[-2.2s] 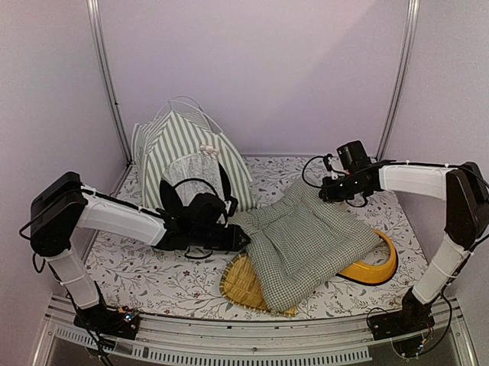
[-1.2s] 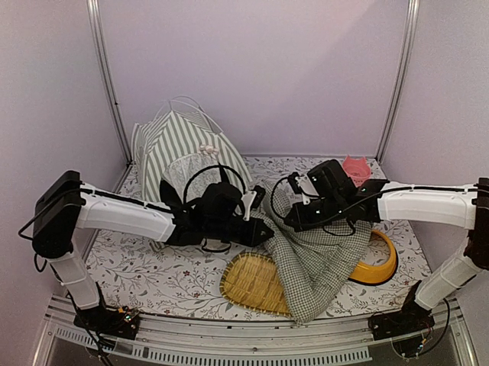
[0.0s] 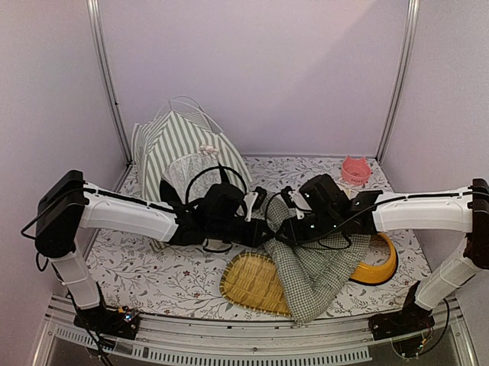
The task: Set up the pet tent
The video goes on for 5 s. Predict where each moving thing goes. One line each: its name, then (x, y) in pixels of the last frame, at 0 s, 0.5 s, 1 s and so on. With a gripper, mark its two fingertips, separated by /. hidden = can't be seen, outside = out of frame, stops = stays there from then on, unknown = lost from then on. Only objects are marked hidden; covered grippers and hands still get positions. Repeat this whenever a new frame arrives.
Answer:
green checked cushion: (313, 252) (313, 254) (312, 254) (310, 254) (307, 255) (304, 259) (301, 256) (301, 256) (301, 257) (304, 260) (316, 251)
robot's left gripper: (273, 235)/(273, 235) (277, 236)/(277, 236) (274, 233)/(278, 234) (254, 224)/(272, 219) (258, 223)/(279, 210) (258, 227)/(278, 215) (237, 225)/(260, 212) (232, 238)/(254, 221) (239, 239)/(261, 219) (245, 237)/(266, 219) (256, 233)/(260, 230)
robot's right gripper: (274, 239)/(285, 236) (275, 244)/(289, 240) (283, 241)/(283, 241) (282, 240)/(282, 240) (278, 241)/(278, 241) (272, 248)/(272, 248) (273, 244)/(273, 244) (274, 241)/(274, 241) (268, 243)/(268, 243) (262, 251)/(262, 251) (261, 252)/(269, 248)

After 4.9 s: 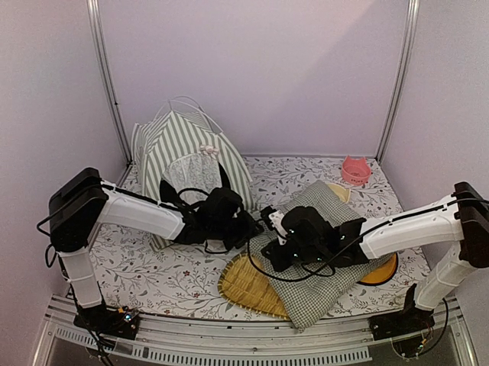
green checked cushion: (316, 251) (318, 252) (319, 249) (317, 249) (305, 257) (296, 265) (296, 265) (299, 264) (306, 259) (313, 247) (324, 231)
woven bamboo mat: (255, 285) (255, 285) (255, 285) (254, 285) (249, 285) stops
robot's left gripper: (254, 235)/(262, 229) (259, 232)/(259, 231) (262, 228)/(263, 228) (263, 226)/(263, 226) (265, 229)/(266, 229) (264, 230)/(264, 230) (263, 231)/(264, 231) (263, 232)/(264, 231) (258, 216)/(267, 210) (220, 212)/(236, 208) (196, 236)/(220, 232)
robot's right gripper: (261, 254)/(263, 252) (306, 190)/(332, 191) (336, 197)/(358, 201) (340, 204)/(340, 204) (280, 233)/(280, 233) (247, 253)/(264, 246) (242, 259)/(266, 249) (266, 253)/(268, 253) (280, 239)/(281, 239) (296, 225)/(297, 224) (306, 204)/(307, 204)

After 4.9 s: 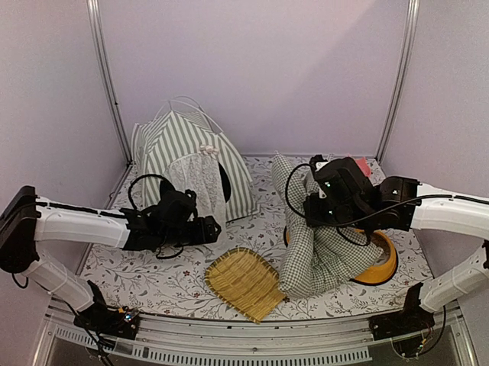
green striped pet tent: (193, 177) (193, 177) (193, 177) (193, 177) (195, 178) (198, 179) (204, 182) (209, 186) stops
green checked cushion: (323, 232) (326, 228) (325, 226) (321, 224) (278, 239) (251, 219) (246, 214) (255, 218) (254, 223) (254, 228) (254, 228)
robot's left gripper: (196, 233)/(220, 229) (207, 236)/(228, 231) (225, 226)/(225, 226) (256, 168)/(256, 168) (220, 123)/(220, 123) (225, 113)/(225, 113) (259, 109)/(259, 109) (271, 124)/(271, 124) (215, 122)/(215, 122) (175, 140)/(175, 140) (177, 152)/(187, 151)
robot's right gripper: (305, 205)/(306, 205) (309, 203)/(310, 203) (309, 201)/(309, 201) (308, 200)/(309, 200) (270, 225)/(271, 224) (238, 203)/(238, 203) (241, 198)/(242, 198) (249, 203)/(250, 203) (247, 209)/(248, 209) (244, 211)/(245, 211) (243, 210)/(244, 210)

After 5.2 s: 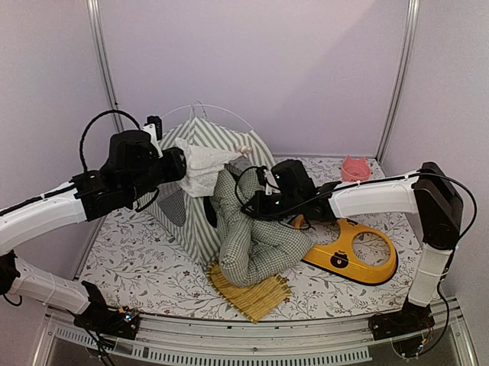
green checked cushion: (254, 228) (254, 229) (253, 230) (250, 231) (247, 233) (249, 238) (246, 241) (244, 241) (240, 237) (235, 229) (235, 231)
robot's left gripper: (178, 157)/(188, 154) (184, 155)/(195, 152) (181, 150)/(192, 146) (191, 157)/(199, 155) (203, 157)/(203, 157) (196, 158)/(196, 158) (195, 159)/(195, 159) (197, 160)/(197, 160) (200, 161)/(201, 161) (205, 162)/(206, 162) (206, 163)/(206, 163)
robot's right gripper: (243, 211)/(243, 211) (240, 211)/(241, 211) (237, 213)/(238, 213) (234, 213)/(235, 213) (227, 205)/(228, 205) (220, 207)/(245, 198) (249, 204)/(278, 196) (289, 253)/(315, 247) (278, 237)/(281, 237) (257, 179)/(257, 179) (249, 201)/(255, 200)

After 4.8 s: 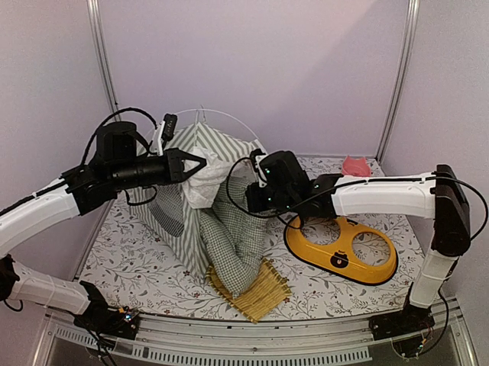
green checked cushion: (235, 230) (237, 231) (239, 231) (241, 230) (244, 224) (241, 209) (238, 208) (240, 209) (240, 209) (237, 207) (234, 205)
robot's left gripper: (205, 163)/(205, 163) (205, 164)/(205, 164) (203, 163)/(203, 163) (204, 163)/(204, 163) (205, 165)/(205, 165) (213, 168)/(213, 168) (212, 168)/(212, 168) (208, 167)/(208, 167) (208, 167)/(208, 167) (215, 167)/(215, 167) (217, 162)/(217, 162)
robot's right gripper: (246, 195)/(246, 195) (245, 205)/(271, 200) (264, 224)/(293, 216) (231, 256)/(259, 240) (223, 261)/(234, 255) (230, 196)/(231, 196) (210, 213)/(219, 213) (225, 198)/(254, 195) (273, 208)/(300, 209) (241, 188)/(243, 188) (247, 185)/(249, 185)

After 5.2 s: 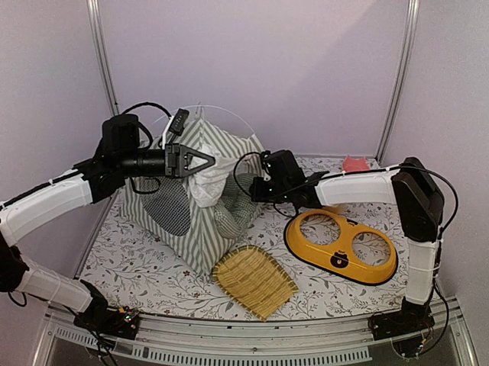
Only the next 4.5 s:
green striped pet tent: (198, 190) (227, 181) (240, 178) (238, 179) (238, 179) (239, 179) (240, 179) (241, 180) (240, 181) (234, 180)
green checked cushion: (232, 204) (244, 196) (251, 192) (250, 192) (249, 192) (249, 193) (248, 195) (248, 196) (246, 197) (240, 198)
robot's left gripper: (214, 161)/(214, 161) (227, 140)/(227, 140) (224, 149)/(224, 149) (223, 148)/(223, 148) (223, 149)/(224, 149) (229, 149)/(229, 149) (232, 151)/(232, 151) (240, 155)/(240, 155) (238, 150)/(238, 150) (220, 147)/(220, 147)
robot's right gripper: (252, 189)/(254, 190) (275, 164)/(275, 164) (273, 206)/(273, 206) (262, 196)/(284, 199) (239, 189)/(252, 193) (226, 218)/(235, 221) (225, 194)/(231, 200) (213, 184)/(216, 190) (204, 202)/(214, 208) (210, 205)/(227, 208)

